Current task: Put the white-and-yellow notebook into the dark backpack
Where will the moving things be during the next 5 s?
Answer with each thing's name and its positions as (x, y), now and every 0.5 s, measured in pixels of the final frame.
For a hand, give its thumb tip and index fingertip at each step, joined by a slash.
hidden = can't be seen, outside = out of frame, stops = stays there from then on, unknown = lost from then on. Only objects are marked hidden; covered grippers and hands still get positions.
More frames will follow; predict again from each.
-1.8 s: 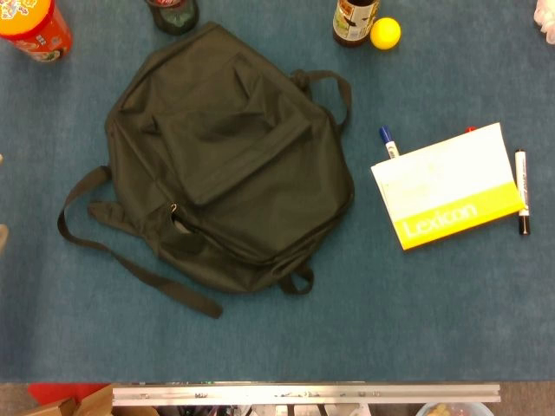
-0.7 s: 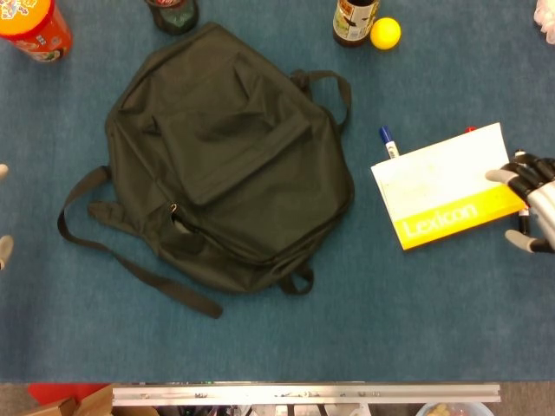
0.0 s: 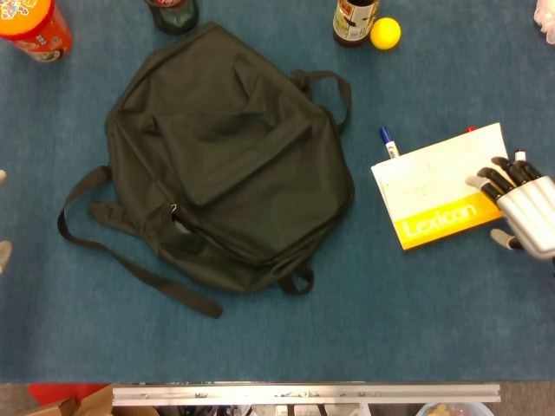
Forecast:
white-and-yellow notebook: (448, 186) (448, 186) (442, 185) (417, 177) (415, 171) (427, 149) (460, 110) (499, 81) (519, 78) (528, 80) (535, 79)
blue-capped marker: (400, 166) (400, 166) (397, 166) (389, 168) (394, 168) (409, 166) (422, 166) stops
left robot hand: (6, 244)/(3, 175) (4, 246)/(2, 177) (6, 245)/(3, 177) (6, 243)/(3, 174) (5, 242)/(3, 174) (20, 231)/(27, 163) (69, 220)/(93, 157) (138, 232)/(179, 179) (182, 252)/(229, 203) (210, 255)/(260, 205) (234, 246)/(276, 206)
right robot hand: (492, 232)/(467, 180) (493, 221)/(471, 173) (486, 213)/(463, 168) (472, 188)/(452, 157) (463, 182)/(452, 162) (471, 162)/(467, 146) (506, 132)/(505, 115) (537, 116)/(535, 97) outside outside outside

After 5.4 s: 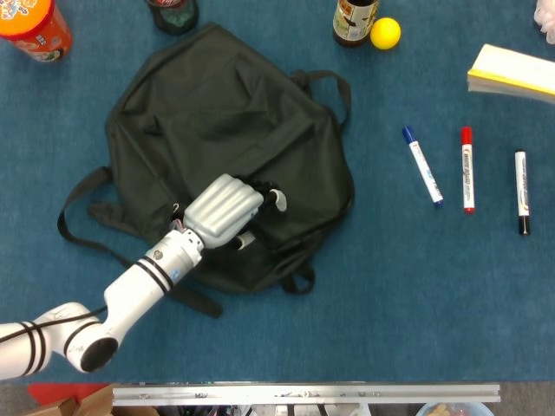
white-and-yellow notebook: (539, 78) (540, 74) (522, 89) (474, 146) (424, 202) (389, 220) (365, 225) (344, 209) (318, 191) (293, 183) (280, 179)
dark backpack: (229, 162) (235, 166) (234, 166) (232, 166) (232, 169) (233, 173) (235, 177) (238, 181) stops
left robot hand: (252, 236)/(283, 208) (265, 218)/(279, 209) (254, 198)/(267, 185) (236, 181)/(247, 164) (232, 177)/(244, 158) (235, 180)/(246, 161) (239, 186)/(250, 168) (243, 195)/(254, 177) (244, 199)/(256, 182) stops
right robot hand: outside outside outside (525, 163)/(521, 140) (471, 198)/(468, 174) (437, 214)/(435, 189) (412, 217)/(414, 194) (389, 200)/(396, 181) (364, 184)/(372, 169) (340, 182)/(349, 168) (334, 183)/(343, 166)

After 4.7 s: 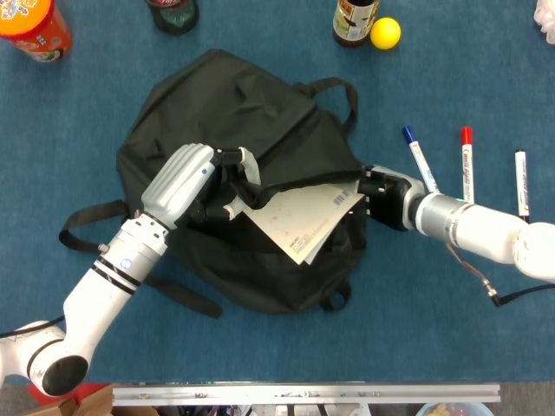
white-and-yellow notebook: (284, 183) (277, 176) (282, 185) (286, 192) (287, 192) (286, 192) (258, 179) hidden hidden hidden hidden
left robot hand: (244, 201)/(257, 184) (237, 200)/(250, 182) (234, 198)/(247, 180) (232, 195)/(244, 177) (232, 194)/(244, 176) (230, 194)/(242, 176) (230, 197)/(242, 179) (230, 216)/(252, 172) (225, 226)/(254, 167) (141, 154)/(159, 90) (43, 167)/(47, 107)
right robot hand: (333, 184)/(343, 170) (334, 182)/(342, 164) (354, 188)/(343, 161) (375, 201)/(355, 169) (379, 222)/(356, 189) (376, 226)/(354, 194) (340, 205)/(328, 174) (412, 209)/(394, 170) (485, 199)/(469, 152) (528, 171)/(522, 114) outside

